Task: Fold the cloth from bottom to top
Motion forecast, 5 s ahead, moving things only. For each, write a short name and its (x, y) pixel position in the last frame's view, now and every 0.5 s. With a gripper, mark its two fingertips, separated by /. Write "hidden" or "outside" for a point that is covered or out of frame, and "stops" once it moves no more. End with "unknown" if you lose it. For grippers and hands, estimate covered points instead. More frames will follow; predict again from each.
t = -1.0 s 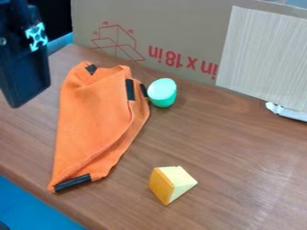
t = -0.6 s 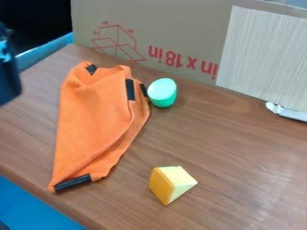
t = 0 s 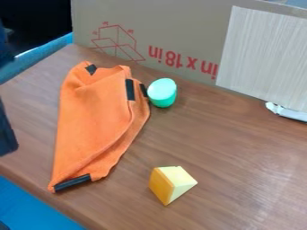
orange cloth with black tabs: (97, 121) (97, 121) (97, 121) (97, 121) (97, 121) (97, 121) (97, 121) (95, 111) (90, 106) (84, 97) (82, 88)
black robot gripper: (7, 151)/(0, 175) (9, 139)/(5, 177) (15, 148)/(10, 188) (33, 157)/(28, 192) (52, 167)/(47, 195) (67, 175)/(62, 196) (66, 177)/(65, 185) (57, 139)/(55, 146) (51, 102)/(50, 107) (48, 70)/(47, 74) (52, 51)/(51, 55)

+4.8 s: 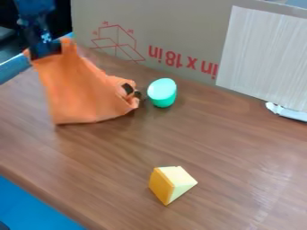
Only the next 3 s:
orange cloth with black tabs: (80, 89) (85, 86) (87, 85) (89, 85) stops
black robot gripper: (47, 52)/(47, 56) (58, 49)/(58, 54) (65, 49)/(65, 53) (68, 51)/(68, 55) (68, 53)/(65, 58) (67, 54)/(62, 60) (67, 55)/(60, 61)

